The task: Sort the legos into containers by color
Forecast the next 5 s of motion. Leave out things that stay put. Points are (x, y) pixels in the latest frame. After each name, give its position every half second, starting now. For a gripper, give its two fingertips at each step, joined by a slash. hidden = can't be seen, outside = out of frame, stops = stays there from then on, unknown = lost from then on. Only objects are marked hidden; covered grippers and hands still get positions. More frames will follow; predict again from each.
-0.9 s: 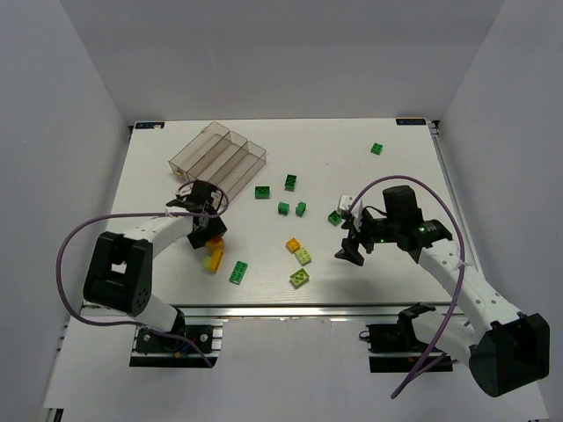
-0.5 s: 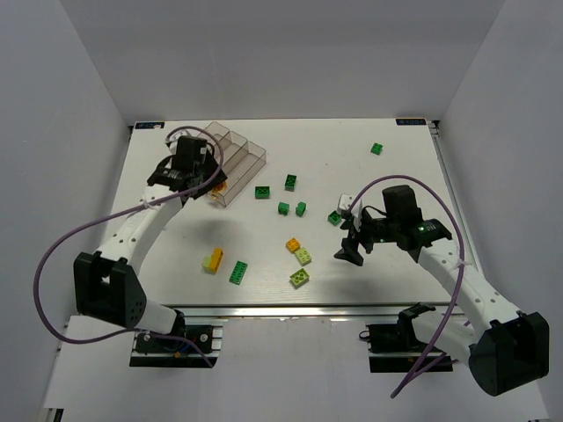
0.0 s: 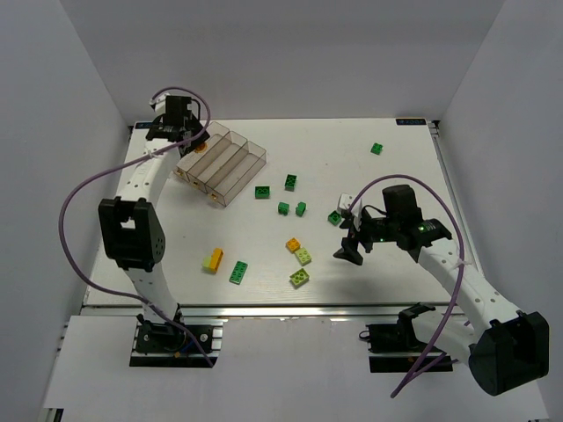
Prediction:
orange lego brick: (200, 146) (196, 148) (195, 149) (187, 162) stops
robot's left gripper: (188, 148)/(203, 138) (185, 148)/(198, 140) (183, 147)/(195, 140) (179, 149)/(195, 139) (182, 197)/(197, 187) (218, 239)/(237, 232) (217, 246)/(234, 244) (210, 249)/(228, 248) (211, 253)/(226, 253) (215, 254)/(223, 253) (223, 247)/(231, 246)
robot's right gripper: (333, 254)/(339, 228) (333, 253)/(339, 227) (333, 253)/(339, 227) (333, 253)/(339, 227) (332, 250)/(336, 232) (326, 252)/(332, 232) stops

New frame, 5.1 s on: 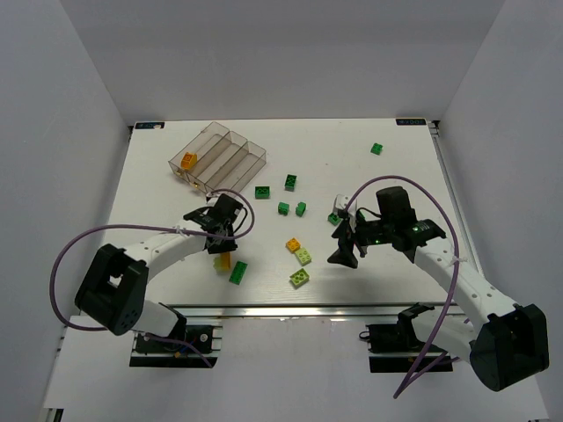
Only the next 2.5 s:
joined orange and lime lego bricks: (223, 260) (252, 231) (276, 215) (290, 209) (298, 204) (301, 200)
robot's left gripper: (221, 249)/(229, 248) (253, 216)/(259, 212) (269, 206)/(271, 199) (284, 202)/(285, 195) (292, 200)/(292, 192) (296, 197)/(295, 189)
robot's right gripper: (327, 259)/(331, 237) (321, 249)/(330, 230) (311, 228)/(325, 208) (296, 223)/(313, 204) (295, 218)/(311, 202) (294, 214)/(311, 201)

